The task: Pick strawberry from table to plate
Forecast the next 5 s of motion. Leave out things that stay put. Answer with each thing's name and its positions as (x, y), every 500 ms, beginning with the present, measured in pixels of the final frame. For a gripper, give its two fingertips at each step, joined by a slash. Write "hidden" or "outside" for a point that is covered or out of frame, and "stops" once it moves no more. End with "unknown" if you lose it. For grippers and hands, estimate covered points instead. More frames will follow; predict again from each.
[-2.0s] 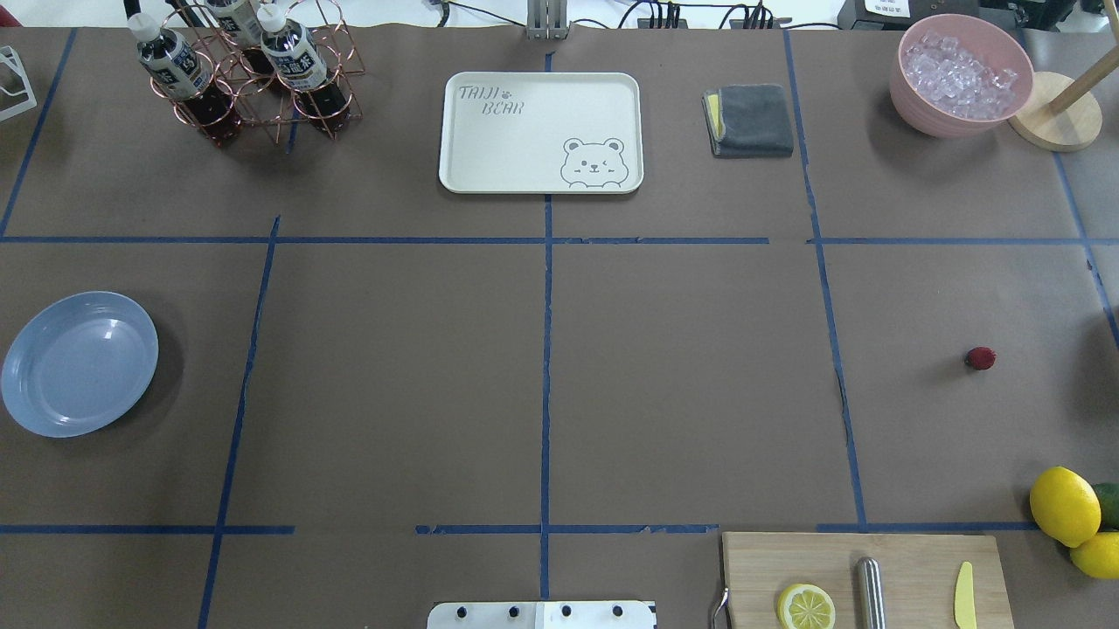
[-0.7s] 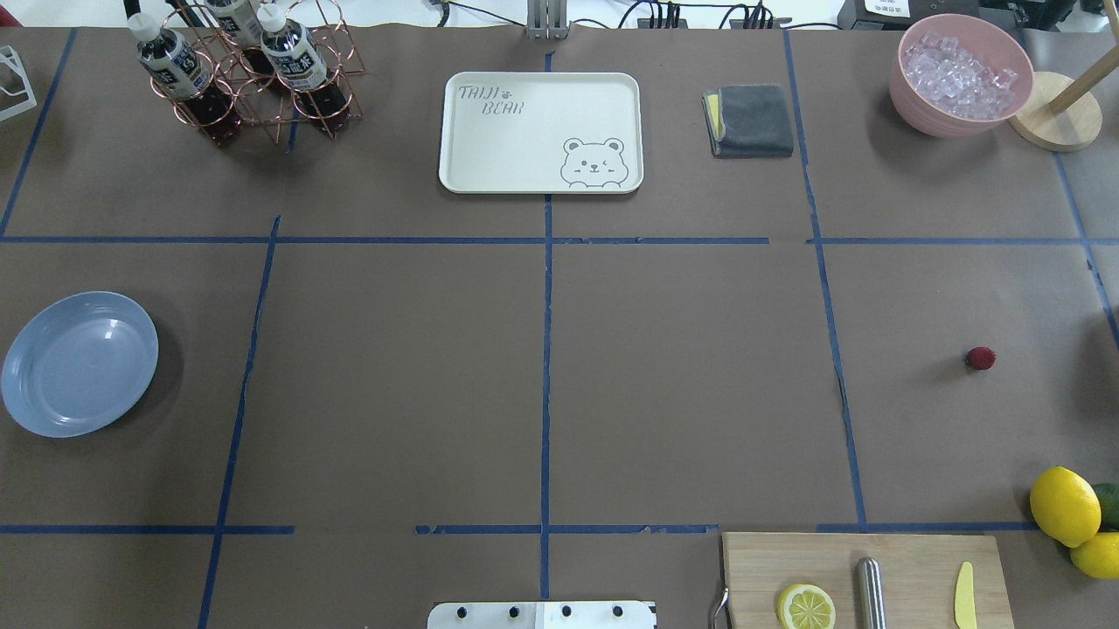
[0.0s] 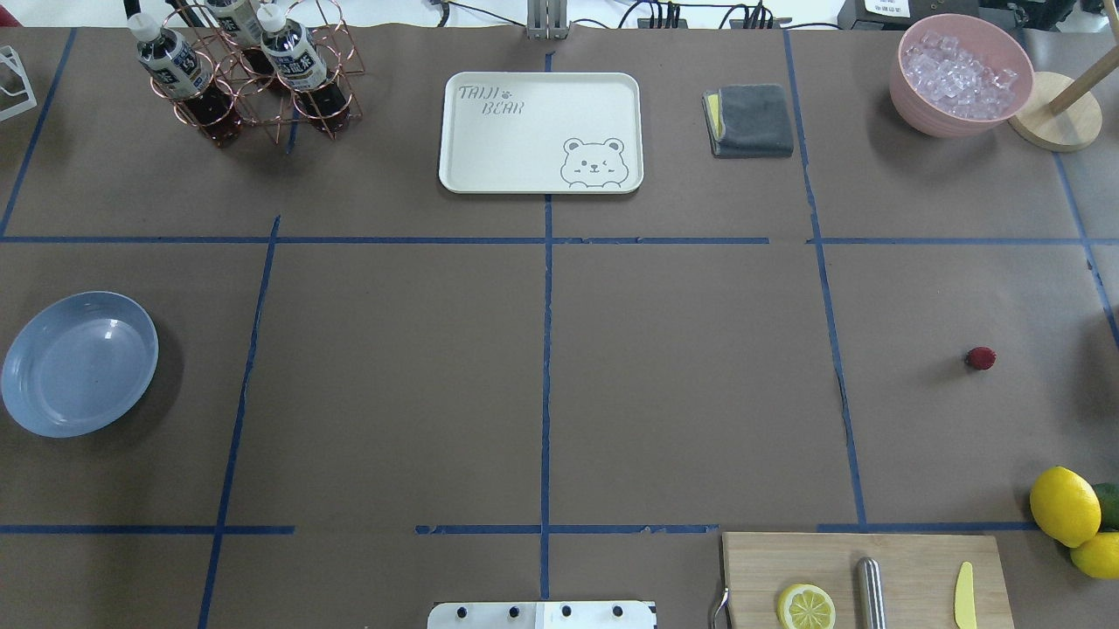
blue plate: (79, 363) (79, 363) (79, 363) (79, 363) (79, 363) (106, 336) (140, 304) (240, 268) (401, 261) (512, 309) (547, 343)
robot's left gripper: outside outside outside/(3, 334) outside/(35, 340) outside/(39, 350) (12, 359)/(15, 359) (35, 335)/(37, 335) (153, 260)/(155, 259) (334, 282)/(336, 280) (453, 343)/(456, 341) (465, 373)/(488, 362)
robot's right gripper: outside outside outside outside outside outside outside outside (1038, 241)/(1101, 247) (1015, 280)/(1076, 284) (996, 293)/(1057, 297)

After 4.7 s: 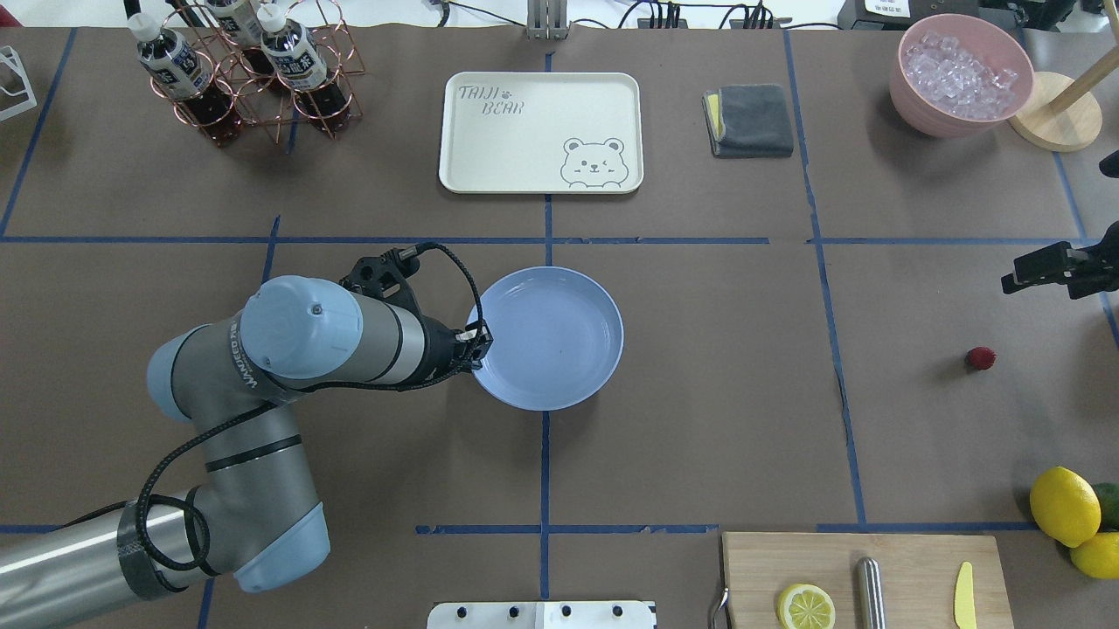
robot's left gripper: (470, 361)/(474, 359) (450, 376)/(492, 356) (412, 344)/(474, 315) (398, 329)/(463, 300) (395, 322)/(459, 293) (395, 321)/(458, 292) (381, 307)/(445, 277) (299, 288)/(366, 270) (167, 254)/(240, 249) (26, 216)/(104, 227) outside/(52, 213)
robot's right gripper: (1004, 287)/(1066, 291) (989, 298)/(1050, 301) (968, 331)/(1030, 329) (960, 362)/(1017, 359) (964, 366)/(1009, 363) (972, 364)/(993, 363) (952, 347)/(973, 345) (858, 302)/(878, 301) (680, 318)/(702, 318) (561, 356)/(584, 355) (536, 360)/(559, 358)

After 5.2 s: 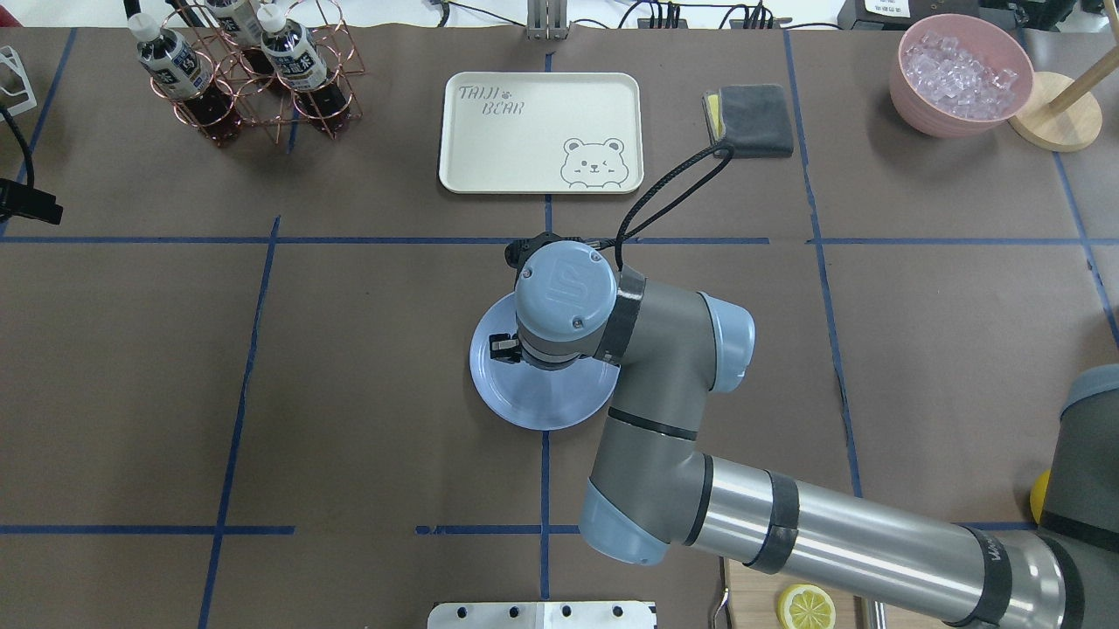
robot's left gripper: outside/(48, 211) outside/(36, 207) outside/(32, 206) outside/(33, 204) outside/(31, 200) outside outside outside outside outside outside
robot's right gripper: (532, 357)/(555, 355) (524, 351)/(546, 349) (530, 353)/(552, 351) (531, 356)/(570, 353) (512, 343)/(578, 340) (589, 274)/(663, 270) (821, 203)/(893, 189) (1071, 217)/outside outside outside outside

